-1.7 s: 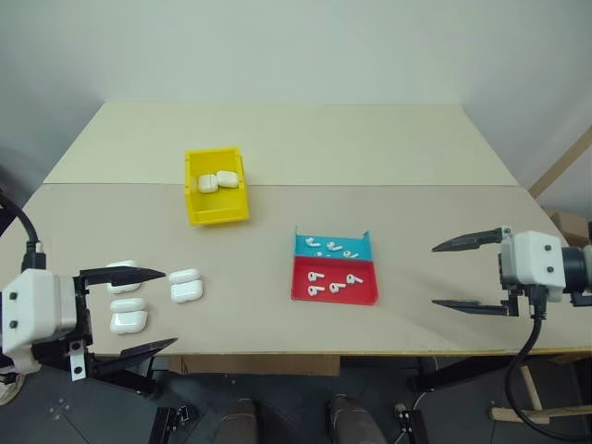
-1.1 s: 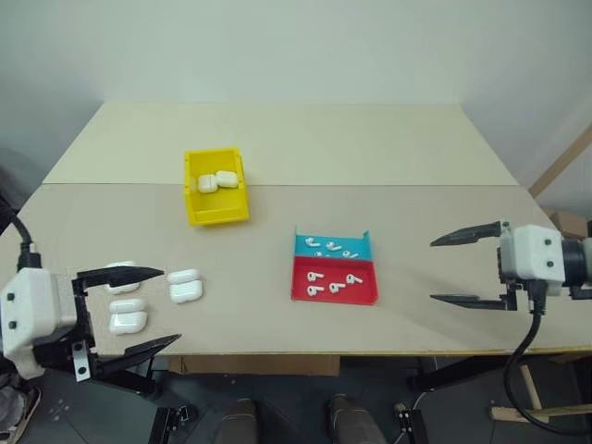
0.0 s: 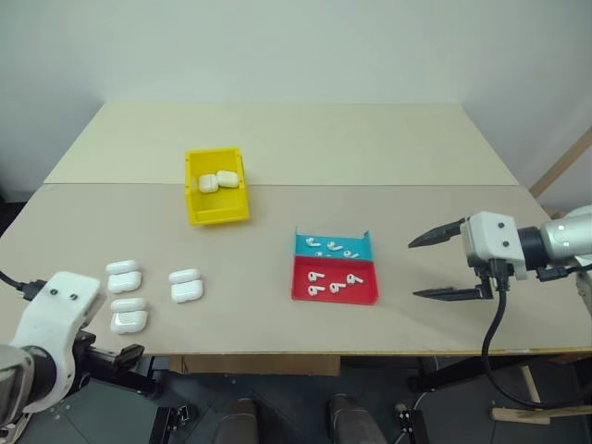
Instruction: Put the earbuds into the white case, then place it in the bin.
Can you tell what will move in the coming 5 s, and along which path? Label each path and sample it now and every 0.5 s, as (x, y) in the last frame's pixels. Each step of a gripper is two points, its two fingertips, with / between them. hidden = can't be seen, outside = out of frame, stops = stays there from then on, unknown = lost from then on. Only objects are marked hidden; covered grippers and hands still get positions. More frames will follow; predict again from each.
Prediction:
white earbud charging case: (129, 316) (131, 314) (134, 313) (135, 312) (135, 312) (137, 311) (150, 275) (204, 243) (235, 264) (244, 293) (246, 305)
left gripper: (105, 297)/(144, 348) (107, 303)/(147, 337) (109, 310)/(150, 327) (112, 312)/(155, 321) (114, 312)/(160, 319) (118, 313)/(159, 319) (131, 276)/(171, 290) (190, 238)/(226, 261) (225, 253)/(254, 284) (236, 280)/(263, 314) (237, 290)/(264, 326)
right gripper: (408, 246)/(413, 293) (412, 250)/(417, 297) (416, 254)/(421, 301) (419, 258)/(423, 305) (419, 260)/(423, 307) (420, 259)/(423, 307) (421, 245)/(423, 293) (399, 237)/(403, 283) (369, 245)/(373, 287) (343, 258)/(347, 294) (336, 267)/(339, 296)

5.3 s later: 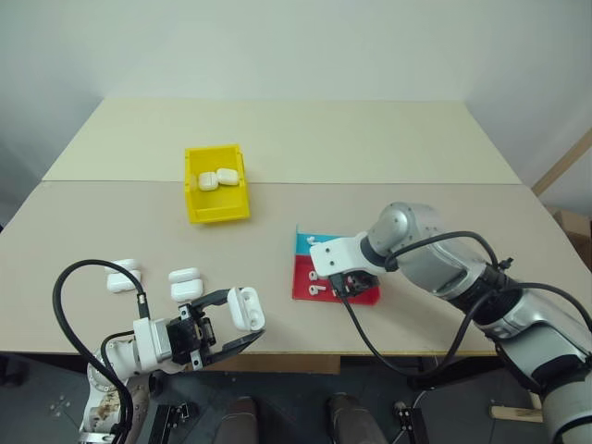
white earbud charging case: (246, 309) (246, 307) (246, 306) (247, 303) (247, 300) (253, 255) (293, 241) (308, 223) (311, 229) stops
white earbud: (337, 287) (337, 287) hidden hidden hidden (359, 213) (362, 165) (340, 181) (332, 190) (326, 200) (320, 211)
left gripper: (238, 294)/(265, 330) (238, 292)/(265, 327) (238, 291)/(264, 327) (239, 289)/(265, 324) (239, 286)/(265, 320) (244, 245)/(277, 281) (286, 229)/(316, 273) (301, 212)/(329, 259) (303, 216)/(330, 263) stops
right gripper: (334, 273)/(337, 296) (334, 276)/(336, 295) (333, 279)/(335, 292) (332, 277)/(334, 289) (331, 274)/(333, 285) (356, 204)/(352, 221) (356, 154)/(350, 176) (333, 170)/(329, 193) (325, 177)/(322, 202) (318, 188)/(316, 212) (314, 200)/(313, 222)

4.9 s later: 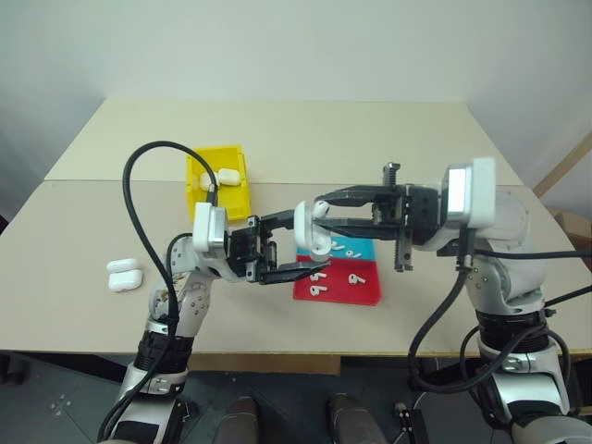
white earbud charging case: (313, 230) (311, 235) (310, 240) (308, 245) (308, 246) (309, 247) (298, 252) (257, 266) (249, 295) (259, 293) (265, 291)
white earbud: (320, 210) (320, 217) (319, 225) (319, 230) (319, 231) (319, 233) (307, 241) (264, 257) (255, 285) (264, 282) (268, 280)
left gripper: (306, 216)/(331, 263) (305, 220)/(328, 268) (305, 225)/(326, 274) (303, 228)/(323, 278) (303, 228)/(322, 279) (303, 229)/(322, 280) (293, 234)/(310, 284) (253, 251)/(269, 294) (245, 280)/(262, 320) (255, 277)/(273, 317) (259, 275)/(278, 314)
right gripper: (314, 199)/(313, 220) (314, 207)/(313, 228) (313, 214)/(313, 236) (314, 219)/(314, 241) (313, 220)/(313, 242) (314, 216)/(314, 244) (321, 201)/(320, 249) (343, 205)/(341, 241) (333, 215)/(334, 243) (331, 225)/(334, 247) (329, 235)/(332, 253)

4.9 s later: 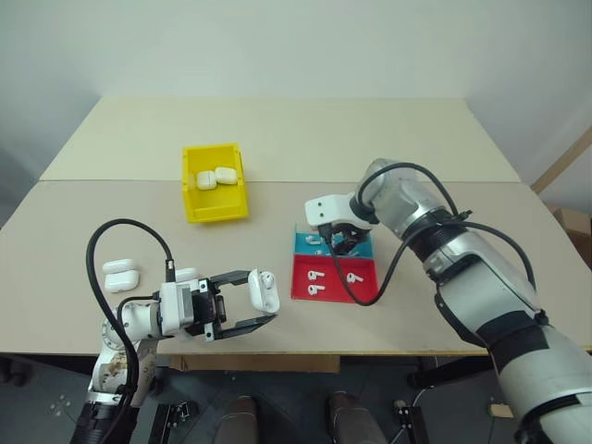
white earbud charging case: (265, 291) (265, 290) (266, 291) (267, 291) (268, 290) (270, 287) (281, 266) (305, 245) (320, 238) stops
white earbud: (268, 280) (268, 279) (270, 280) (271, 280) (272, 279) (274, 276) (285, 255) (310, 233) (325, 226) stops
white earbud: (335, 246) (335, 246) hidden hidden hidden hidden (364, 161) (370, 180) (354, 210) (334, 230) (330, 238)
left gripper: (259, 275)/(278, 314) (260, 274)/(278, 314) (261, 275)/(279, 314) (262, 275)/(280, 314) (263, 274)/(280, 313) (265, 271)/(282, 310) (276, 250)/(294, 291) (299, 229)/(319, 272) (314, 223)/(335, 266) stops
right gripper: (329, 235)/(332, 253) (328, 236)/(331, 253) (328, 237)/(331, 252) (329, 239)/(331, 251) (329, 240)/(331, 250) (330, 230)/(331, 240) (351, 182)/(347, 195) (368, 172)/(362, 189) (350, 200)/(346, 221) (330, 221)/(328, 241) (326, 228)/(324, 250)

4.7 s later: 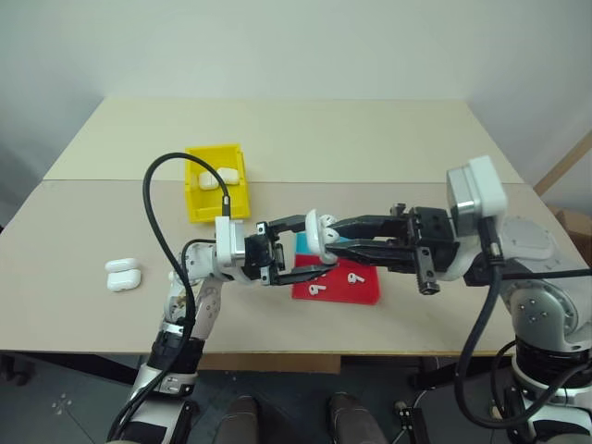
white earbud charging case: (322, 236) (322, 236) (323, 237) (325, 233) (328, 229) (333, 228) (337, 230) (337, 233) (337, 235) (323, 216) (289, 170)
white earbud: (327, 224) (328, 224) (328, 225) (329, 222) (333, 218) (338, 218) (342, 219) (342, 223) (342, 225) hidden hidden
white earbud: (330, 236) (331, 240) (331, 244) (332, 243) (335, 238) (341, 238) (345, 238) (345, 241) (345, 243) hidden hidden
left gripper: (316, 221)/(339, 265) (316, 221)/(338, 265) (316, 222)/(338, 266) (319, 219)/(338, 263) (322, 214)/(339, 258) (328, 214)/(342, 257) (331, 213)/(345, 257) (331, 216)/(345, 260) (331, 218)/(343, 261) (314, 201)/(332, 242) (274, 161)/(305, 193)
right gripper: (327, 227)/(325, 246) (326, 230)/(323, 252) (325, 233)/(322, 258) (331, 213)/(328, 241) (342, 184)/(340, 196) (328, 183)/(328, 189) (309, 195)/(309, 201) (315, 209)/(317, 215) (332, 209)/(334, 214) (346, 199)/(347, 204) (357, 175)/(357, 179)

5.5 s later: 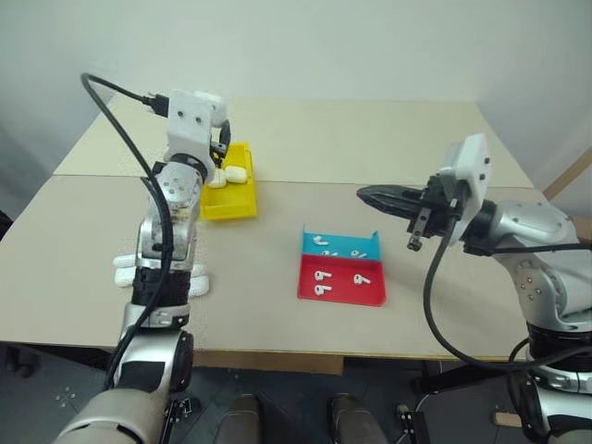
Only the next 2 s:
white earbud charging case: (210, 110) (219, 163) (234, 191) (228, 194) (228, 194)
left gripper: (195, 115)/(228, 121) (203, 166)/(233, 174) (201, 162)/(246, 172) (212, 216)/(239, 249) (173, 249)/(193, 296)
right gripper: (357, 191)/(357, 194) (357, 198)/(358, 202) (362, 211)/(363, 215) (395, 252)/(395, 256) (425, 257)/(425, 261)

